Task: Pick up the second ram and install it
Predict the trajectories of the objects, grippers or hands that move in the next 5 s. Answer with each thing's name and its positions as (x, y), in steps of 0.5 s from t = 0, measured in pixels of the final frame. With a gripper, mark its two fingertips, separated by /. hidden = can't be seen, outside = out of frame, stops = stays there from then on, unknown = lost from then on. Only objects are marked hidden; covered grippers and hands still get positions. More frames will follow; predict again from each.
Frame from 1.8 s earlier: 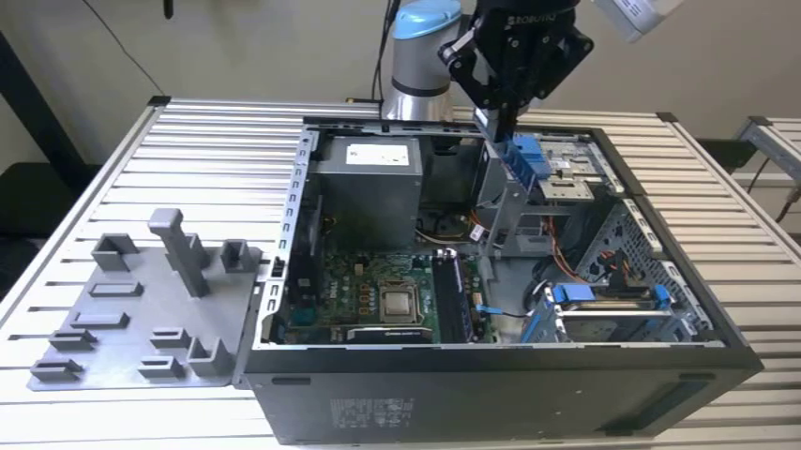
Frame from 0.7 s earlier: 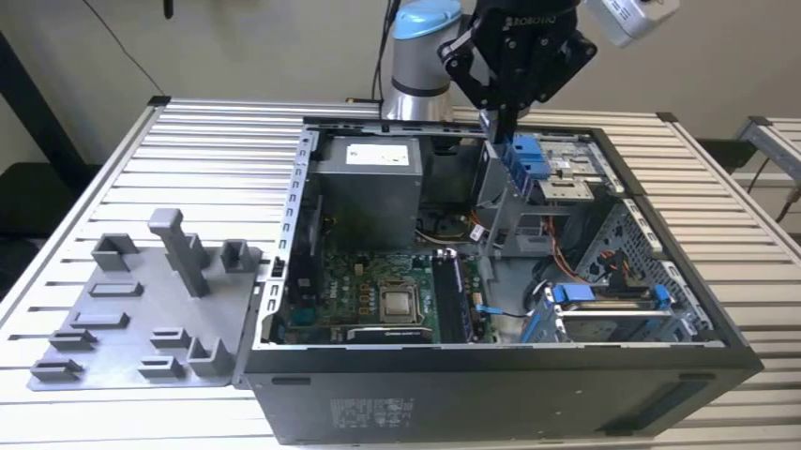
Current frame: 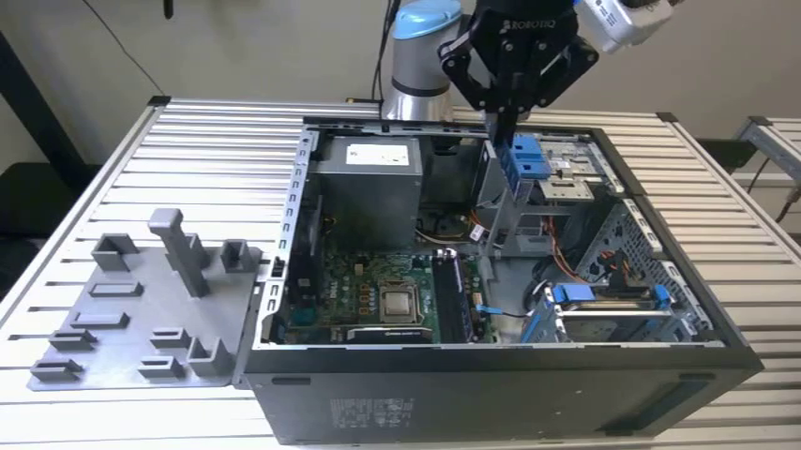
RAM stick with white label: (504, 153) (502, 156) (499, 159) (495, 162) (495, 163) (492, 166) (488, 169) (487, 172) (486, 175) (486, 178) (485, 182)
gripper: (500, 138)/(496, 138) (499, 141)/(495, 141) (495, 145)/(491, 145) (492, 147)/(488, 147) (491, 148)/(487, 148) (489, 150)/(485, 150) (486, 153)/(482, 153) (485, 156)/(481, 156) (484, 157)/(481, 157) (484, 160)/(480, 160) (483, 164)/(479, 164)

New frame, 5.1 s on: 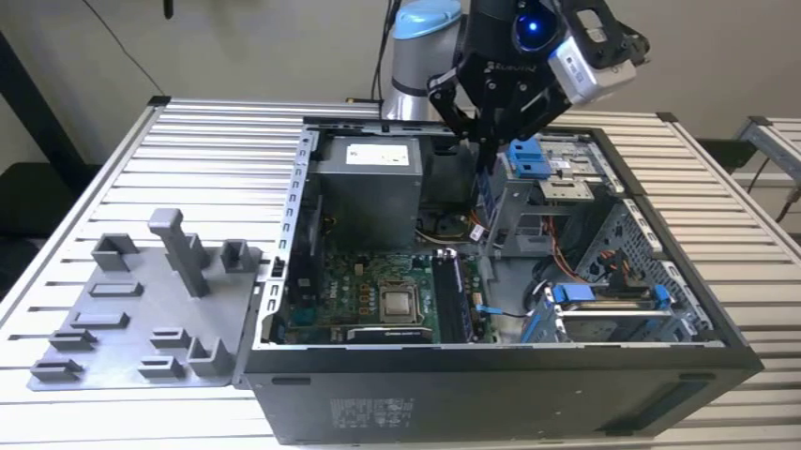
RAM stick with white label: (484, 183) (484, 185) (484, 187) (483, 189) (483, 191) (481, 195) (481, 199) (479, 204) (478, 207) (477, 211) (475, 216)
gripper: (483, 165)/(479, 165) (482, 167)/(478, 167) (482, 168)/(478, 168) (481, 170)/(478, 170) (481, 174)/(477, 174) (480, 177)/(476, 177) (479, 180)/(476, 180) (478, 184)/(475, 184) (477, 188)/(474, 188) (476, 191)/(473, 191) (475, 196)/(472, 196)

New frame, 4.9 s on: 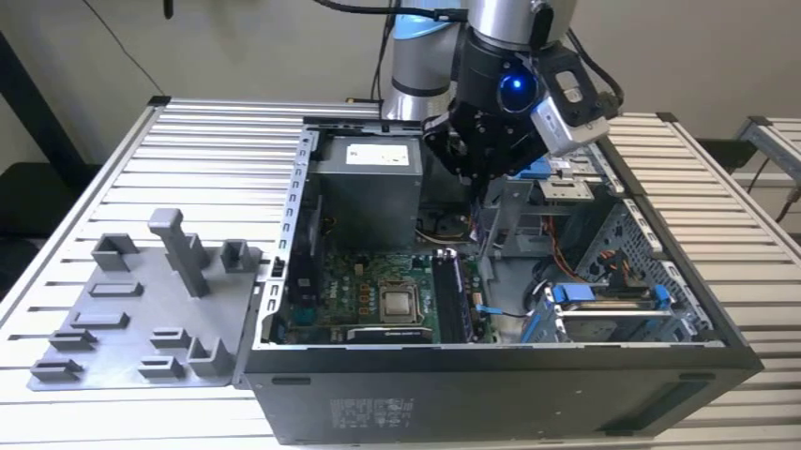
RAM stick with white label: (476, 215) (475, 220) (474, 226) (472, 232) (471, 238) (469, 244) (468, 249) (467, 253) (463, 260) (456, 267) (454, 274)
gripper: (475, 195)/(472, 195) (474, 200)/(471, 200) (473, 206)/(469, 206) (471, 212)/(468, 212) (470, 217)/(467, 217) (468, 223)/(465, 223) (468, 228)/(465, 228) (467, 232)/(464, 233) (463, 242)/(460, 242) (454, 249)/(451, 249) (452, 254)/(449, 254)

